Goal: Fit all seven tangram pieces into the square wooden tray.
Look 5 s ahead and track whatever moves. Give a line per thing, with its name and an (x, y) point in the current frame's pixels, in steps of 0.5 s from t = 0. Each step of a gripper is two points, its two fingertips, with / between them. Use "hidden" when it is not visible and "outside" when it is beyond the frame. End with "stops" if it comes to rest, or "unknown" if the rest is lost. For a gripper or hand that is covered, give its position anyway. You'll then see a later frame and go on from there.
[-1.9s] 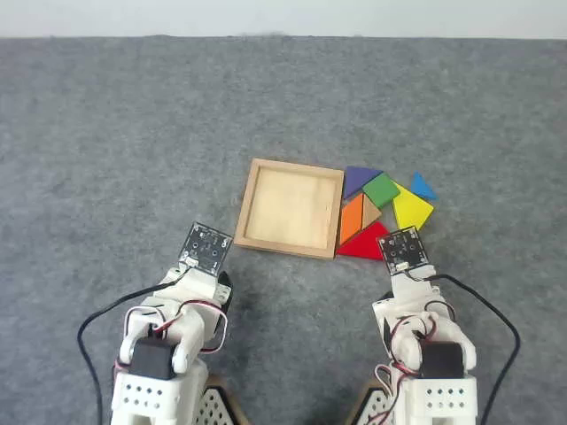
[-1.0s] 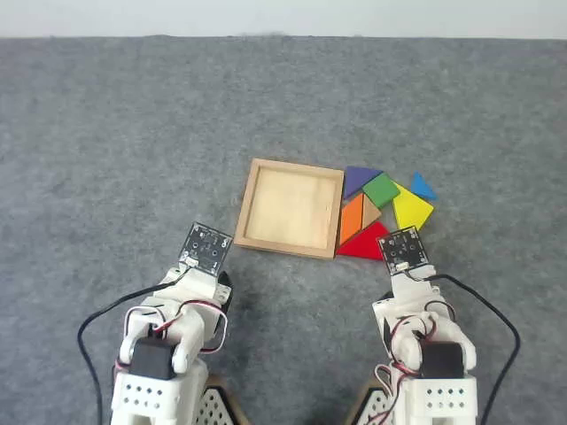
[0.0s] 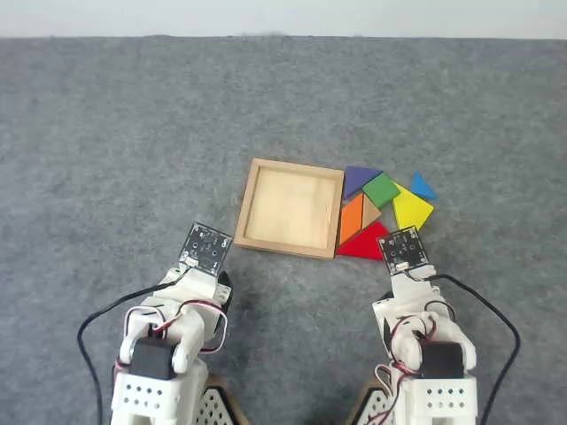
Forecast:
right gripper: (397, 289)/(404, 287) (397, 289)/(404, 287) (397, 289)/(404, 287) (397, 289)/(404, 287) (397, 289)/(404, 287) (397, 289)/(404, 287) (400, 287)/(407, 286) (417, 281)/(424, 280) (415, 259)/(425, 255) (402, 227)/(416, 219) (393, 210)/(413, 197)

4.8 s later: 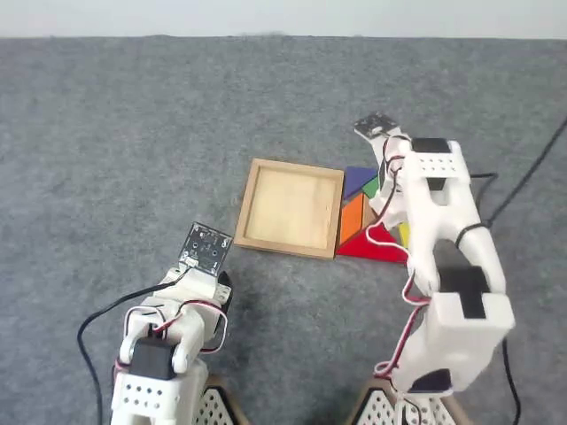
large yellow triangle: (410, 211) (411, 211) (411, 212) (413, 214) (415, 218) (418, 221) stops
right gripper: (393, 207)/(411, 197) (393, 213)/(417, 198) (393, 219)/(423, 200) (396, 218)/(428, 199) (401, 213)/(434, 196) (406, 208)/(439, 194) (405, 205)/(438, 189) (403, 228)/(436, 210) stops

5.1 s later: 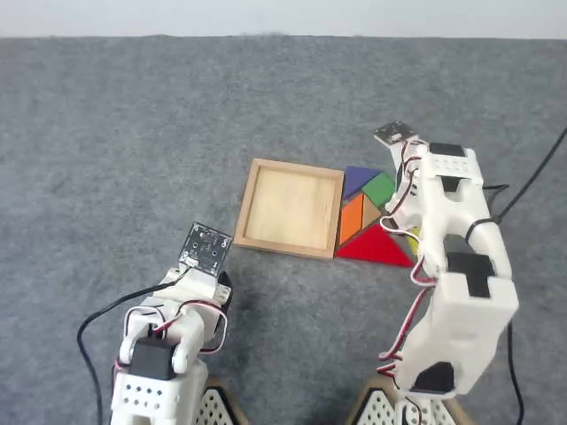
large yellow triangle: (418, 221) (417, 219) (416, 218) (413, 214) (404, 205) (399, 204) (398, 202) (397, 197) (395, 187) (394, 190) (394, 196)
green square: (380, 190) (379, 190) (379, 190) (375, 191) (364, 196) (362, 196) (363, 195) (363, 196) (361, 200) stops
right gripper: (402, 228)/(434, 208) (401, 228)/(432, 206) (400, 227)/(430, 204) (399, 225)/(428, 201) (400, 214)/(423, 190) (399, 198)/(424, 177) (393, 206)/(418, 184) (390, 207)/(413, 183) (391, 197)/(410, 173) (392, 194)/(412, 170) (389, 203)/(414, 179)

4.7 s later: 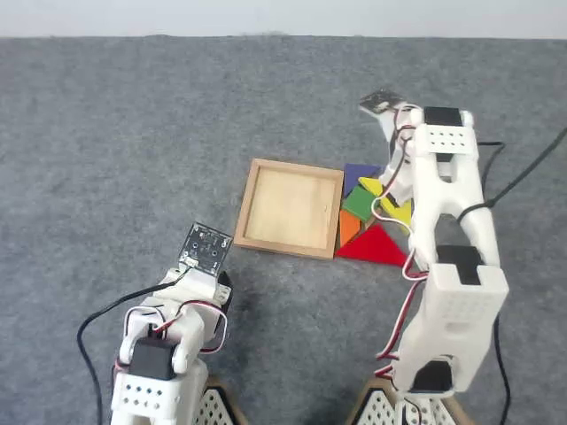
large yellow triangle: (393, 199) (394, 194) (397, 192) (398, 193) (400, 202) (400, 207) (399, 208) (399, 206) (401, 200) (374, 197) (330, 197)
right gripper: (392, 197)/(416, 174) (387, 206)/(413, 182) (389, 207)/(413, 182) (389, 206)/(413, 182) (392, 204)/(417, 182) (388, 203)/(417, 183) (387, 212)/(418, 192) (388, 214)/(417, 194) (388, 206)/(417, 190) (361, 200)/(392, 190) (316, 199)/(349, 193)

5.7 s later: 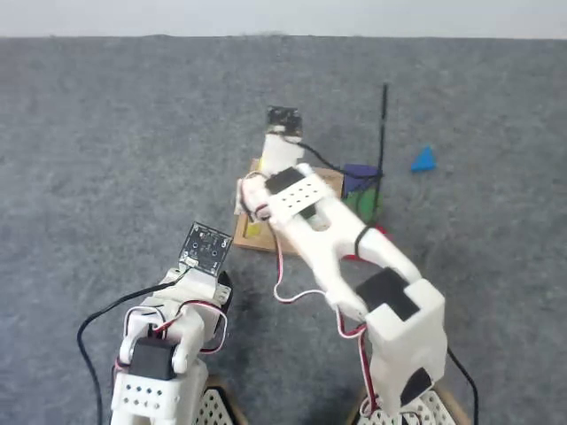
large yellow triangle: (267, 197) (265, 202) (264, 205) stops
right gripper: (254, 197)/(288, 198) (252, 202)/(287, 204) (257, 205)/(293, 205) (274, 205)/(309, 199) (286, 208)/(320, 197) (283, 218)/(314, 206) (280, 229)/(307, 216) (277, 244)/(300, 228) (279, 249)/(302, 231) (346, 257)/(364, 235) (374, 264)/(383, 236)

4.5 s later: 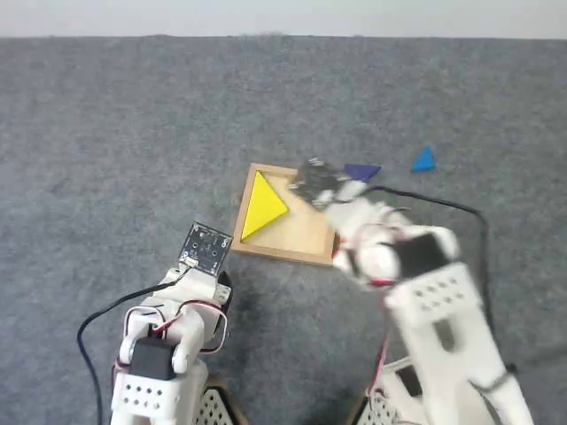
large red triangle: (375, 248) (375, 248) (375, 248) (375, 248) (375, 248) (377, 247) (377, 244) (375, 239) (377, 236) stops
right gripper: (346, 257)/(364, 235) (374, 264)/(383, 236) (372, 264)/(375, 230) (374, 263)/(377, 224) (378, 263)/(385, 225) (385, 265)/(394, 227) (385, 262)/(394, 224) (379, 255)/(387, 217) (378, 251)/(386, 213) (376, 251)/(384, 212) (375, 244)/(382, 207)

